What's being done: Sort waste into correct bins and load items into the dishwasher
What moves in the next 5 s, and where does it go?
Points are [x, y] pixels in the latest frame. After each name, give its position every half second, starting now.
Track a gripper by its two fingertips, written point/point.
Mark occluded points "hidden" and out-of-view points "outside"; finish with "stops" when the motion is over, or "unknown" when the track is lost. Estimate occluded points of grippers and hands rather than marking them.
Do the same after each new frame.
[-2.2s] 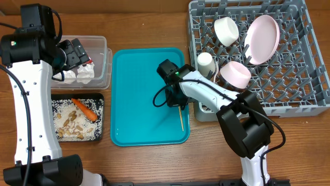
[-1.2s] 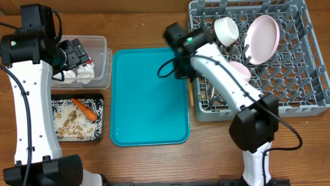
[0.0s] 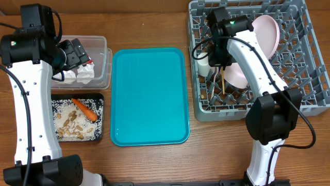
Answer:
wooden chopstick: [222, 68] [218, 69] [216, 70] stops
robot's right gripper: [222, 64]/[222, 64] [220, 64]/[224, 63] [218, 67]/[227, 66] [210, 47]/[239, 46] [210, 47]/[238, 46] [210, 47]/[238, 45] [211, 44]/[239, 43] [244, 23]/[284, 22] [309, 77]/outside [287, 113]/[326, 113] [268, 100]/[292, 104]

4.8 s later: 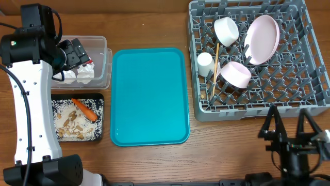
robot's left gripper: [54, 73]/[82, 58] [54, 73]/[82, 58] [54, 73]/[82, 58] [54, 73]/[82, 58] [54, 73]/[82, 58] [54, 73]/[82, 58] [54, 73]/[82, 58] [54, 73]/[82, 58] [54, 74]/[82, 59] [38, 81]/[72, 63] [36, 99]/[72, 83]
robot's right gripper: [271, 105]/[300, 108] [258, 97]/[279, 99] [241, 103]/[263, 105] [238, 104]/[262, 105] [234, 105]/[260, 104] stops

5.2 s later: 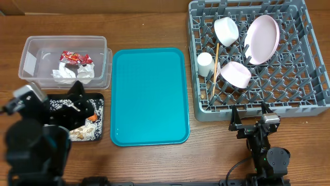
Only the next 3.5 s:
robot's left gripper: [50, 98]/[80, 82] [73, 107]/[94, 96] [83, 115]/[102, 106] [83, 112]/[109, 108] stops

